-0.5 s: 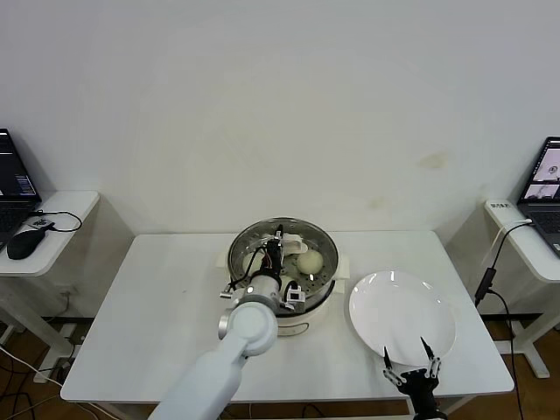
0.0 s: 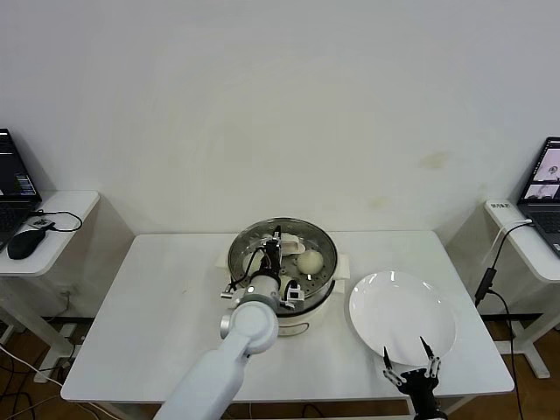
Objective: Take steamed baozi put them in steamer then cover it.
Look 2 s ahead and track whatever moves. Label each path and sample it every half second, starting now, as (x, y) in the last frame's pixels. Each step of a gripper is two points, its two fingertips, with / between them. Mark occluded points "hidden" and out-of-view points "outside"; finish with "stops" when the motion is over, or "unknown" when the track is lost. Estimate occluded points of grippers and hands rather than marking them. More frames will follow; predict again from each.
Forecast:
robot's left gripper: (280, 226)/(280, 228) (278, 222)/(278, 230) (272, 224)/(277, 248) (219, 254)/(245, 280) (157, 309)/(200, 317)
robot's right gripper: (422, 339)/(387, 347) (420, 339)/(385, 347) (420, 341)/(385, 350) (413, 339)/(378, 350) (409, 337)/(373, 348)

